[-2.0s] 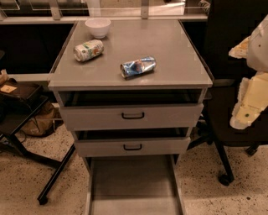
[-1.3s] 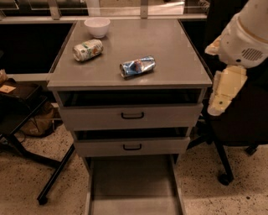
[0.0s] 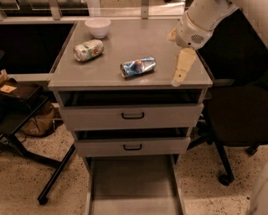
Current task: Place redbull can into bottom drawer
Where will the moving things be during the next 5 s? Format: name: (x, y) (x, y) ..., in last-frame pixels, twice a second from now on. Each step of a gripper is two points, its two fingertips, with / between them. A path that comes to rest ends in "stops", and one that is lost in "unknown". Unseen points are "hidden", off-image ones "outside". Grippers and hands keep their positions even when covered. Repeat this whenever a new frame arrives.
white robot gripper with yellow fingers: (175, 84)/(168, 38) (170, 81)/(161, 38) (165, 78)/(155, 38) (157, 78)/(147, 39) (149, 77)/(139, 41) (147, 81)/(137, 48) (147, 83)/(135, 55) (145, 82)/(135, 56) (142, 78)/(137, 61) stops

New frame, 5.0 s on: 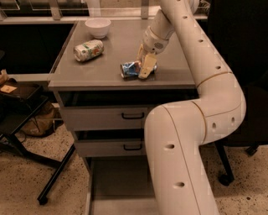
blue and silver Red Bull can: (139, 68) (139, 68) (139, 68) (139, 68) (139, 68) (138, 68) (138, 68) (138, 67) (138, 65) (138, 63) (137, 62)
white robot gripper with yellow fingers: (142, 78)/(137, 61) (142, 78)/(137, 61) (142, 78)/(137, 61) (142, 78)/(137, 61) (142, 78)/(137, 61) (141, 77)/(137, 61) (141, 77)/(137, 61) (141, 77)/(137, 60) (141, 76)/(136, 56) (139, 76)/(134, 52) (138, 76)/(132, 48)

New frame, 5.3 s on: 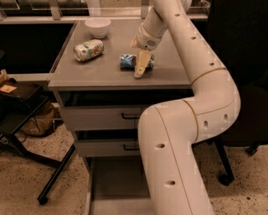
blue and silver Red Bull can: (137, 61) (137, 60) (137, 58) (142, 47) (147, 31) (155, 12) (154, 18) (144, 62) (141, 77) (143, 91) (144, 113)
white robot gripper with yellow fingers: (137, 76)/(131, 45) (136, 71)/(131, 48) (134, 66)/(132, 52) (140, 57)/(137, 41) (143, 42)/(141, 24) (149, 24)/(147, 6) (146, 30)/(147, 5) (139, 73)/(139, 51) (137, 87)/(136, 67) (138, 101)/(138, 81) (138, 124)/(140, 104)

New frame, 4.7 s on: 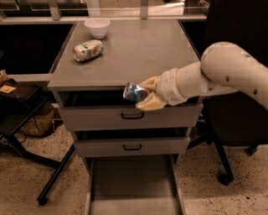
blue and silver Red Bull can: (144, 95) (142, 121) (139, 144) (139, 148) (137, 163) (136, 175) (134, 179) (135, 180) (135, 181) (135, 183) (133, 185)
white robot gripper with yellow fingers: (138, 106)/(139, 85) (136, 131)/(139, 111) (132, 154)/(137, 134) (132, 157)/(137, 138) (131, 171)/(136, 154) (130, 183)/(135, 167) (129, 187)/(134, 171) (129, 188)/(134, 172) (130, 189)/(134, 175) (130, 190)/(134, 177) (128, 191)/(133, 179)

